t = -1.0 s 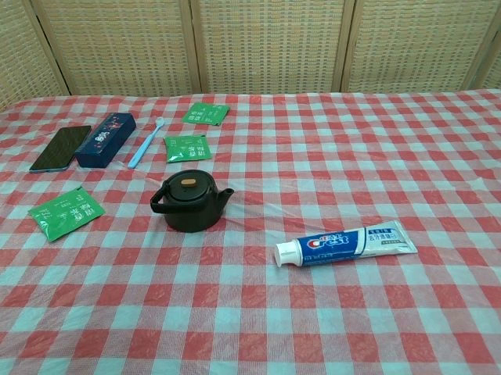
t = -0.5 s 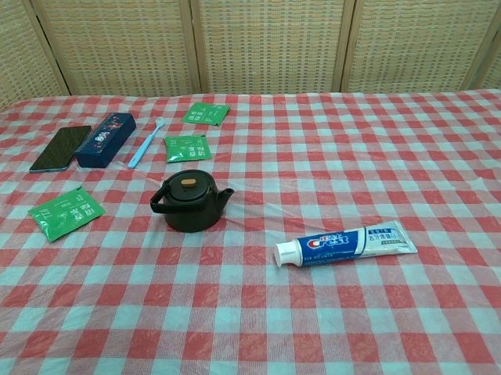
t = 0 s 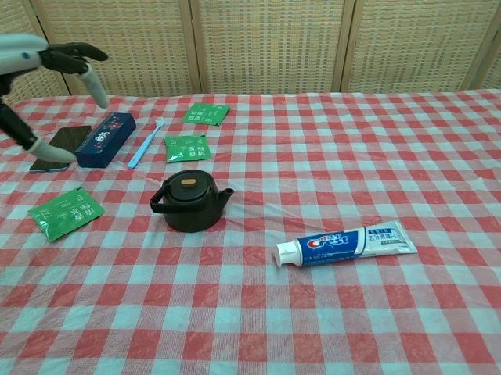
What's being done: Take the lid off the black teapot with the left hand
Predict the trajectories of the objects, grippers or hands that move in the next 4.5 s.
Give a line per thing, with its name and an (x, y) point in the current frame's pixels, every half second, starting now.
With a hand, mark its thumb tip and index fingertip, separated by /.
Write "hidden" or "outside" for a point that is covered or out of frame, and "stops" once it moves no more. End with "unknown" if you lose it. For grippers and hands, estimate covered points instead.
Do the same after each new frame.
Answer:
black teapot lid with wooden knob: (189, 186) (189, 186) (189, 186) (189, 186) (189, 186) (189, 186) (185, 180) (154, 157) (137, 191) (143, 209)
five-fingered robot hand: (75, 159)/(105, 106) (179, 167)/(192, 148) (183, 175)/(193, 159) (184, 182)/(191, 168) (186, 187)/(192, 176) (187, 187)/(189, 178) (182, 179)/(184, 171) (150, 155)/(151, 146) (133, 190)/(136, 181) (128, 196)/(141, 136)

